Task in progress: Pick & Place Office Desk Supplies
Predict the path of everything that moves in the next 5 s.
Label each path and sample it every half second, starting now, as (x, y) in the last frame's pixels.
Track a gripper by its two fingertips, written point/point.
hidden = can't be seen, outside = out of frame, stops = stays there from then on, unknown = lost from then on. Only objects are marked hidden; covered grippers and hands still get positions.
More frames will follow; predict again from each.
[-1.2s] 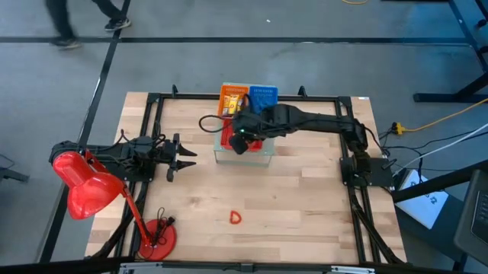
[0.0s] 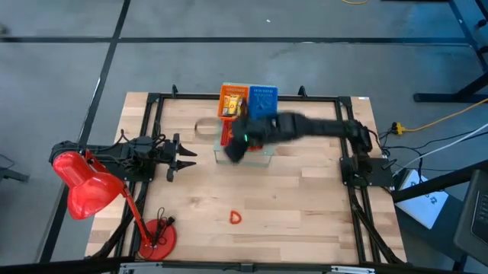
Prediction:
red heart-shaped ring: (236, 218) (236, 218) (236, 218) hidden hidden (218, 174) hidden hidden (249, 142) hidden hidden
robot's right gripper: (233, 142)/(240, 136) (226, 204)/(233, 198) (231, 211)/(240, 204) (236, 215)/(243, 209) (237, 212)/(239, 210) (223, 192)/(224, 192) (237, 135)/(238, 134) (243, 134)/(243, 133) (243, 128)/(249, 123) (226, 150)/(229, 139) (239, 166)/(239, 154)

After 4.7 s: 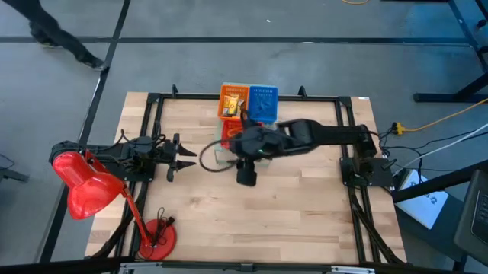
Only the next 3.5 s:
robot's right gripper: (228, 159)/(230, 147) (257, 166)/(258, 155) (290, 164)/(290, 154) (298, 162)/(298, 152) (302, 163)/(302, 154) (302, 157)/(303, 148) stops

